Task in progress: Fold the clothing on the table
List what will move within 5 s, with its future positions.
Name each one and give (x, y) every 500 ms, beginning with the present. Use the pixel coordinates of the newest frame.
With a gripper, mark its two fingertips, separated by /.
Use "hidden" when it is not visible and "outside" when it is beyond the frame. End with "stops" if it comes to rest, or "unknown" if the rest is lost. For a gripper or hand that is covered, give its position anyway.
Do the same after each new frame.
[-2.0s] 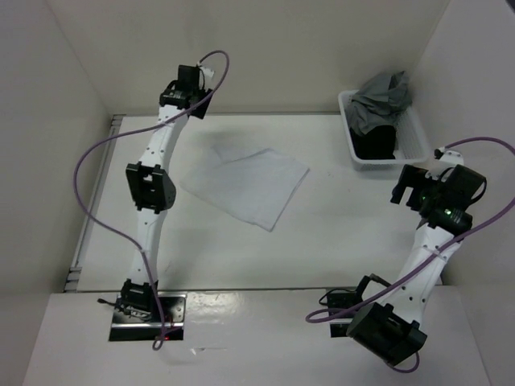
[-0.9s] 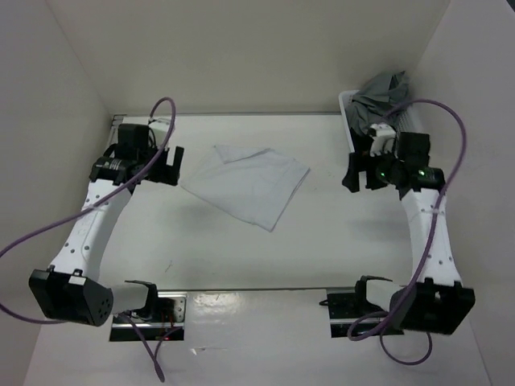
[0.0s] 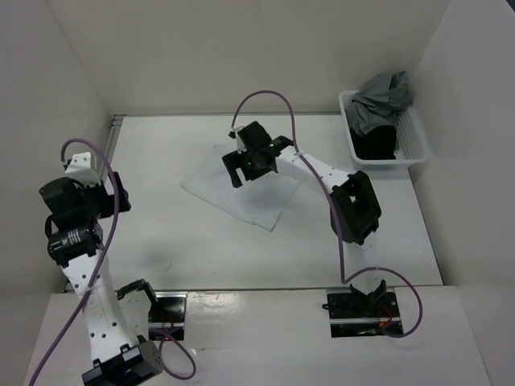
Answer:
white cloth garment: (246, 186) (246, 186) (246, 188) (244, 200) (252, 220) (253, 228) (253, 233) stops
robot's left gripper: (94, 198)/(126, 192) (91, 198)/(123, 192) (91, 199)/(123, 192) (100, 195)/(132, 191) (129, 195)/(156, 197) (137, 190)/(164, 197) (172, 188)/(194, 203) (211, 190)/(222, 203) (226, 195)/(233, 204) (226, 202)/(231, 208) (226, 204)/(229, 208)
robot's right gripper: (234, 185)/(256, 175) (236, 188)/(257, 180) (232, 193)/(253, 184) (239, 213)/(255, 197) (256, 242)/(265, 220) (256, 257)/(260, 231) (329, 175)/(353, 163) (360, 188)/(389, 184) (371, 187)/(400, 186) stops

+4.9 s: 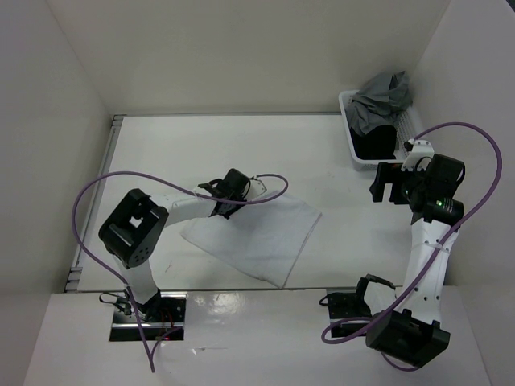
white cloth garment: (253, 233) (253, 233) (252, 230) (251, 228) (251, 228) (251, 228) (251, 228) (251, 228) (251, 228) (244, 236) (238, 240)
robot's left gripper: (226, 204)/(229, 209) (231, 200)/(231, 200) (231, 179)/(231, 179) (219, 161)/(228, 172) (201, 149)/(220, 161) (138, 154)/(165, 159) (120, 191)/(147, 190) stops
robot's right gripper: (372, 187)/(401, 187) (373, 187)/(403, 188) (376, 187)/(405, 188) (380, 188)/(410, 189) (379, 188)/(410, 189) (316, 193)/(336, 184) (271, 235)/(284, 220) (278, 248)/(290, 232) (281, 256)/(291, 240) (273, 271)/(281, 255) (246, 261)/(250, 247)

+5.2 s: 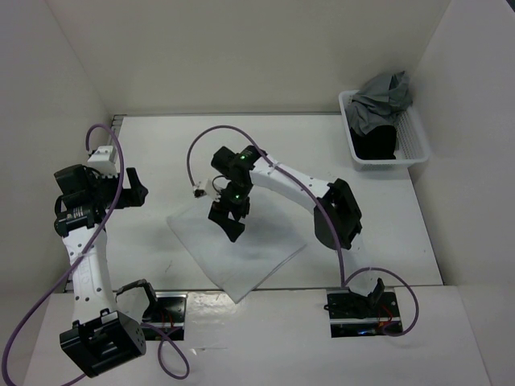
white cloth garment: (237, 240) (237, 240) (238, 238) (241, 233) (248, 220) (256, 208) (265, 197) (268, 194) stops
robot's left gripper: (118, 190)/(146, 189) (118, 191)/(145, 189) (118, 191)/(145, 189) (117, 191)/(144, 190) (118, 192)/(145, 190) (118, 192)/(145, 190) (118, 193)/(145, 191) (156, 174)/(178, 178) (201, 158)/(218, 162) (212, 147)/(229, 151) (216, 152)/(227, 155)
robot's right gripper: (233, 241)/(237, 222) (226, 216)/(234, 198) (224, 214)/(233, 197) (233, 200)/(243, 187) (246, 184)/(261, 172) (256, 172)/(274, 162) (273, 169)/(292, 160) (282, 146)/(305, 133) (333, 176)/(356, 173) (344, 180)/(366, 177) (347, 181)/(369, 178)

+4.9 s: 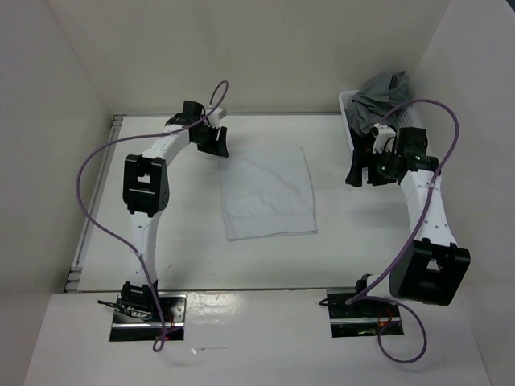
robot's left gripper: (217, 153)/(228, 156) (216, 149)/(227, 152) (217, 151)/(226, 154) (221, 152)/(223, 153) (223, 164)/(224, 164) (224, 163)/(225, 163) (219, 166)/(219, 166) stops
robot's right gripper: (347, 180)/(369, 178) (349, 180)/(372, 178) (351, 181)/(374, 179) (352, 181)/(375, 179) (350, 169)/(370, 168) (302, 169)/(319, 163) (296, 149)/(310, 144) (292, 141)/(304, 137) (289, 148)/(300, 144) (284, 151)/(292, 148) (286, 150)/(288, 149)

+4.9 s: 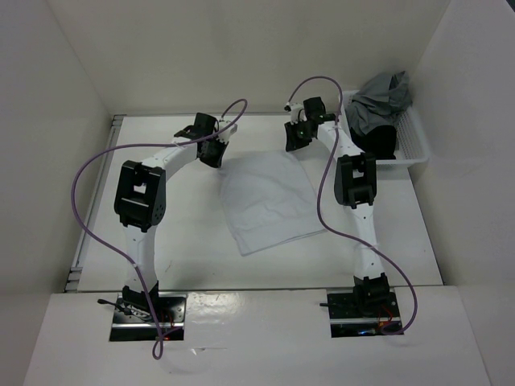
white cloth garment: (271, 202) (272, 203) (274, 201) (276, 200) (276, 189) (277, 189) (278, 197) (280, 206) (282, 213) stops
robot's left gripper: (220, 165)/(220, 165) (220, 165)/(220, 165) (223, 159)/(223, 159) (230, 150)/(230, 150) (228, 145)/(228, 145) (225, 142)/(225, 142) (225, 179)/(225, 179) (231, 202)/(231, 202) (229, 204)/(233, 211) (219, 206)/(224, 213) (167, 185)/(190, 197)
robot's right gripper: (286, 151)/(289, 149) (289, 150)/(289, 150) (300, 151)/(300, 151) (310, 147)/(310, 147) (316, 137)/(316, 137) (320, 140)/(320, 140) (322, 167)/(322, 167) (321, 190)/(321, 190) (320, 207)/(320, 206) (318, 239)/(320, 235) (302, 226)/(317, 209)

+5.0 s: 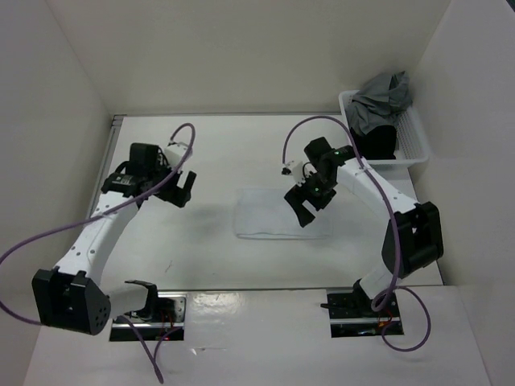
white cloth garment: (283, 214) (283, 214) (282, 213) (273, 208) (257, 200) (248, 195) stops
robot's left gripper: (167, 185)/(190, 197) (135, 192)/(162, 195) (136, 193)/(162, 195) (134, 193)/(160, 195) (133, 193)/(160, 195) (152, 187)/(174, 190) (197, 194)/(207, 196) (204, 182)/(214, 185) (204, 189)/(212, 190) (203, 191)/(203, 191) (205, 195)/(205, 195)
robot's right gripper: (302, 226)/(317, 209) (284, 218)/(304, 206) (278, 216)/(299, 206) (261, 208)/(282, 198) (242, 196)/(265, 188) (242, 181)/(265, 171) (309, 174)/(334, 165) (313, 181)/(337, 172) (311, 182)/(335, 173) (310, 183)/(333, 174) (301, 192)/(321, 184)

